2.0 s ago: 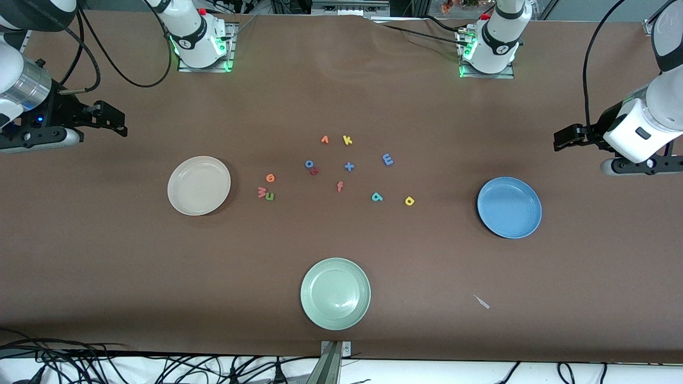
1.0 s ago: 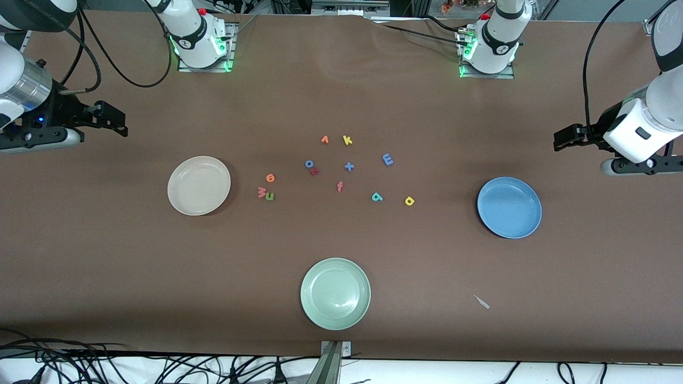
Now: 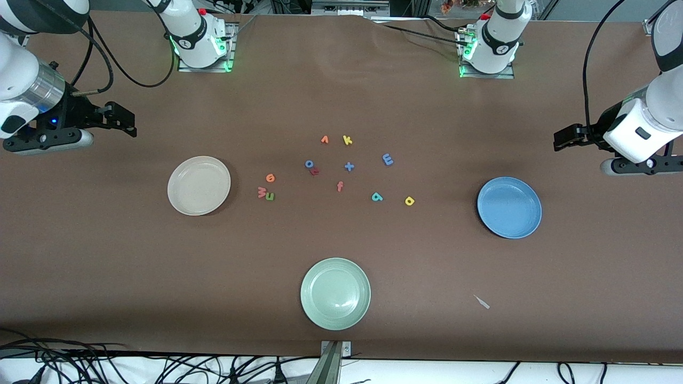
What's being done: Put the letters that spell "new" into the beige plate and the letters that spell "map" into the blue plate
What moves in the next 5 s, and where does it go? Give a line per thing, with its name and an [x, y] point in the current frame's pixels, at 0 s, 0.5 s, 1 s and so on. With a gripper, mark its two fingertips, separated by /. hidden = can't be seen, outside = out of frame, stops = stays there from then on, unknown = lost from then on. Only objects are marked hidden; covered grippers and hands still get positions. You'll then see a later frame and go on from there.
robot's left gripper: [556, 146]/[597, 145] [556, 146]/[597, 145] [556, 146]/[597, 145] [556, 146]/[597, 145] [556, 146]/[596, 145] [556, 148]/[597, 147] [558, 156]/[600, 155] [529, 166]/[568, 168] [472, 177]/[508, 180] [431, 188]/[464, 188] [412, 195]/[442, 195]
robot's right gripper: [93, 138]/[132, 133] [93, 139]/[132, 133] [95, 139]/[133, 134] [101, 141]/[140, 134] [116, 140]/[153, 135] [171, 154]/[205, 152] [226, 159]/[257, 158] [248, 165]/[277, 166] [251, 172]/[279, 173] [255, 175]/[280, 176] [258, 176]/[280, 177]

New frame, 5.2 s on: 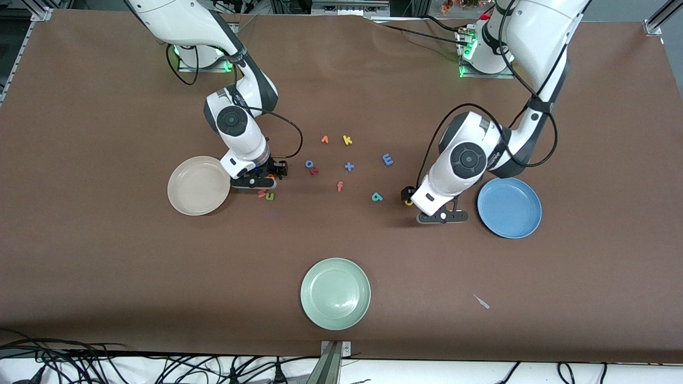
orange letter e: [270, 178] [270, 178] [270, 178] hidden hidden hidden hidden hidden [205, 193] stops
robot's left gripper: [408, 200]/[437, 199] [399, 202]/[427, 201] [400, 204]/[426, 204] [397, 202]/[418, 202] [399, 202]/[417, 202] [401, 201]/[415, 202] [402, 201]/[413, 201] [403, 201]/[413, 201] [415, 202]/[424, 203] [449, 205]/[459, 207] [484, 206]/[495, 209]
robot's right gripper: [260, 176]/[280, 177] [263, 177]/[277, 178] [265, 178]/[275, 178] [264, 180]/[273, 181] [226, 186]/[235, 185] [193, 188]/[203, 186] [191, 189]/[206, 186] [223, 187]/[241, 183] [248, 187]/[266, 182] stops

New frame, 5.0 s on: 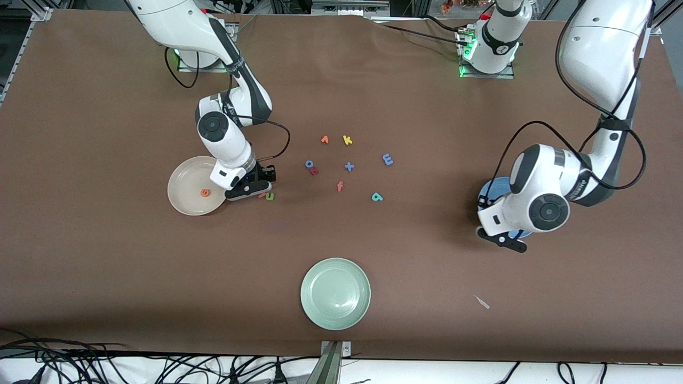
red letter w: [261, 192] [261, 192] [260, 194] [259, 196] [244, 201] hidden [192, 182] hidden [192, 182] stops
robot's left gripper: [487, 206]/[497, 210] [502, 206]/[512, 209] [494, 200]/[510, 206] [459, 195]/[488, 199] [418, 180]/[447, 176] [389, 168]/[415, 160] [376, 161]/[401, 153] [376, 161]/[397, 154] [376, 159]/[393, 153] stops
robot's right gripper: [252, 190]/[269, 186] [253, 191]/[266, 187] [254, 191]/[263, 189] [253, 193]/[260, 191] [229, 196]/[237, 193] [188, 186]/[195, 183] [182, 180]/[201, 174] [228, 183]/[248, 178] [248, 196]/[267, 193] [257, 198]/[276, 195] [258, 197]/[275, 196]

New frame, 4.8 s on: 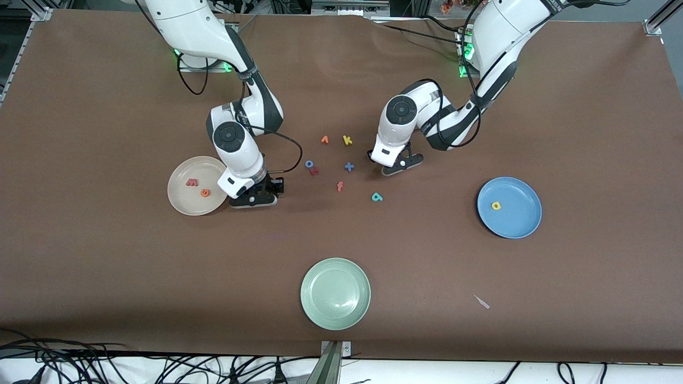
robot's left gripper: [380, 159]/[390, 155] [382, 158]/[389, 156] [387, 164]/[394, 161] [400, 173]/[408, 171] [437, 184]/[446, 183] [478, 188]/[487, 189] [504, 193]/[513, 195] [482, 194]/[509, 199] [426, 198]/[455, 193] [377, 197]/[402, 186] [366, 193]/[389, 181]
robot's right gripper: [257, 197]/[276, 195] [263, 198]/[270, 197] [244, 199]/[252, 198] [204, 190]/[212, 189] [189, 179]/[209, 175] [168, 187]/[192, 181] [150, 189]/[175, 182] [151, 185]/[178, 180] [135, 167]/[166, 163] [138, 159]/[176, 153] [85, 136]/[125, 131]

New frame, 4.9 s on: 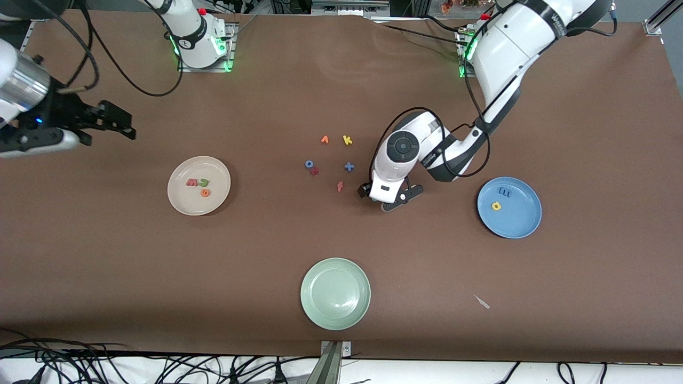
robot's left gripper: [366, 193]/[390, 180] [364, 195]/[383, 184] [368, 196]/[382, 188] [372, 196]/[381, 190] [373, 196]/[381, 192] [375, 198]/[382, 194] [399, 204]/[407, 201] [453, 203]/[462, 202] [502, 203]/[511, 205] [509, 199]/[532, 206] [518, 201]/[550, 207]
robot's right gripper: [93, 141]/[133, 135] [95, 133]/[136, 126] stops

